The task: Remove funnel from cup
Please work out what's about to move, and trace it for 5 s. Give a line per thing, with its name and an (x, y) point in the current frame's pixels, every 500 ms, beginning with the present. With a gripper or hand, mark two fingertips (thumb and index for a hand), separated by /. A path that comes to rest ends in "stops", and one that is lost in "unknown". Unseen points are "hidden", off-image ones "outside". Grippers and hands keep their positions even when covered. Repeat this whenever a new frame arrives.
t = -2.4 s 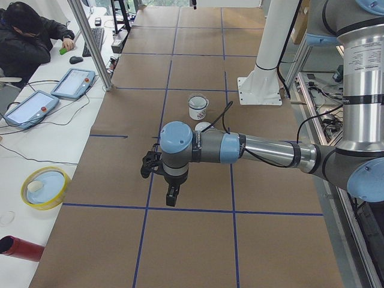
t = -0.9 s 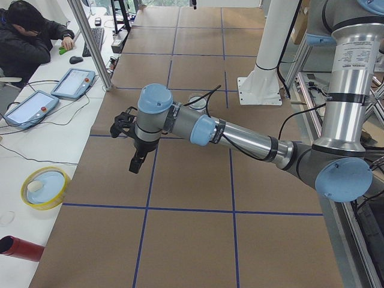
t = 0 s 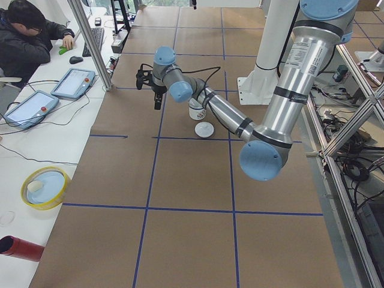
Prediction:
clear glass funnel: (198, 101) (198, 101) (198, 101) (198, 101) (198, 100) (192, 95) (178, 85) (163, 84) (148, 98) (136, 110) (136, 110)
left gripper: (157, 110)/(158, 108) (172, 102)/(173, 100) (184, 96)/(184, 94) (189, 95)/(190, 94) (194, 95)/(195, 93) (190, 89)/(191, 88) (174, 78)/(175, 76) (158, 77)/(159, 75) (142, 91)/(143, 89) (130, 102)/(131, 100) (138, 101)/(140, 99)

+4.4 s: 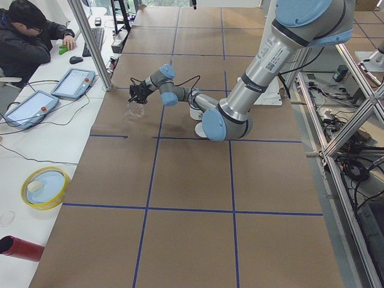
left gripper: (129, 102)/(130, 100) (137, 101)/(138, 99) (145, 100)/(147, 98) (155, 100)/(157, 98) (177, 103)/(178, 102) (192, 111)/(193, 109) (199, 125)/(200, 122) (202, 129)/(203, 126) (203, 128)/(204, 126) (204, 128)/(204, 126) (205, 125)/(205, 123)

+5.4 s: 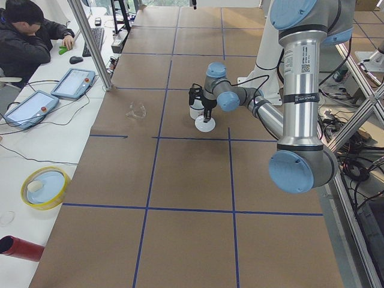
white round lid: (205, 124) (201, 114) (198, 104) (197, 98) (198, 99) (199, 99) stops
left gripper: (205, 122)/(206, 121) (201, 112)/(202, 111) (198, 102)/(198, 101) (196, 97)/(197, 95) (197, 98)/(198, 96) (199, 99)/(199, 97) (199, 100)/(199, 98) (199, 100)/(199, 98) (198, 100)/(199, 98) (196, 101)/(196, 98) (189, 110)/(190, 108)
hand on the right: (63, 46)/(68, 49) (63, 46)/(68, 49) (63, 46)/(68, 49) (64, 46)/(68, 49) (64, 46)/(68, 49) (64, 46)/(68, 49) (64, 46)/(68, 49) (64, 46)/(69, 49) (63, 45)/(67, 48) (60, 41)/(61, 45) (57, 39)/(57, 42)
hand on the left: outside outside outside outside outside (31, 16)/(32, 11) (29, 14)/(32, 7) (33, 18)/(37, 11) (44, 26)/(46, 22) outside outside

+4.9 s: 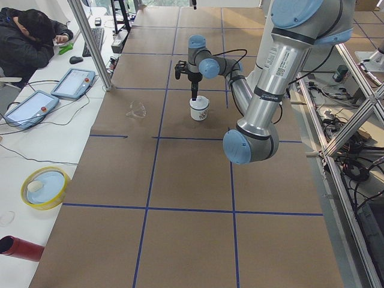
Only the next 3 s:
left gripper: (194, 101)/(194, 98) (178, 133)/(179, 131) (169, 163)/(170, 161) (174, 189)/(175, 186) (180, 215)/(181, 212) (178, 213)/(179, 210) (177, 211)/(178, 208)
hand on the right: (57, 39)/(56, 43) (58, 38)/(58, 42) (59, 37)/(60, 41) (60, 37)/(62, 41) (62, 37)/(64, 41) stops

